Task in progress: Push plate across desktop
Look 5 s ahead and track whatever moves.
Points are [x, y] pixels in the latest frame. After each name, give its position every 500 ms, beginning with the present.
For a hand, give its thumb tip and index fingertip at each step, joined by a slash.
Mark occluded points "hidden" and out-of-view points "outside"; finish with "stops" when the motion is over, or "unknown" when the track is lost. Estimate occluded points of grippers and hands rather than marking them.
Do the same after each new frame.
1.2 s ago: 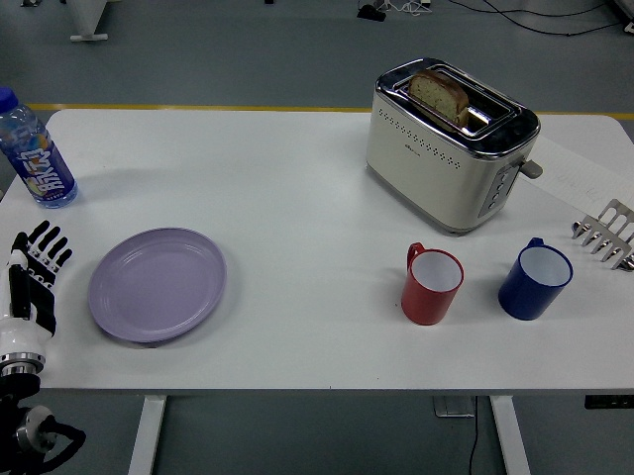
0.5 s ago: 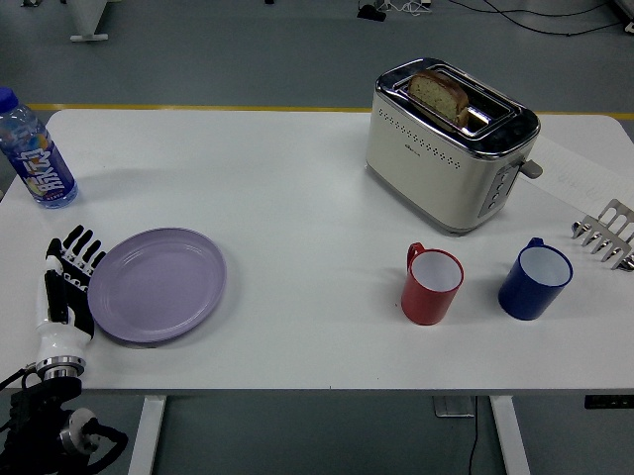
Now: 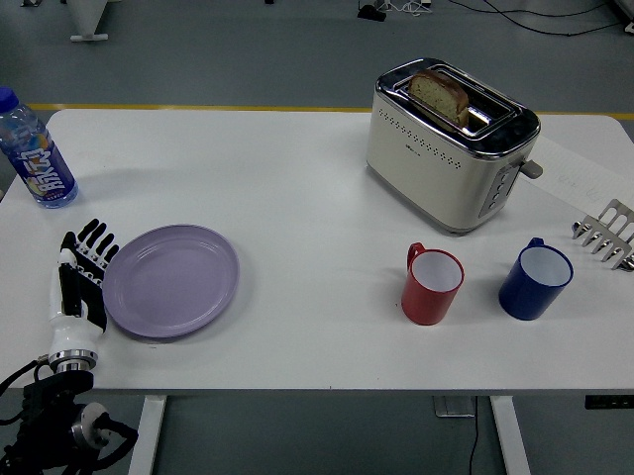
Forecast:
purple plate: [170, 281] [221, 292] [252, 304] [288, 322] [310, 334] [317, 338] stops
black and white robot hand: [70, 234]/[96, 221] [122, 239]/[149, 227] [162, 246]/[189, 235] [199, 253]/[229, 243] [223, 259]/[253, 251] [189, 239]/[220, 230] [122, 201]/[153, 192] [52, 188]/[83, 179] outside outside outside

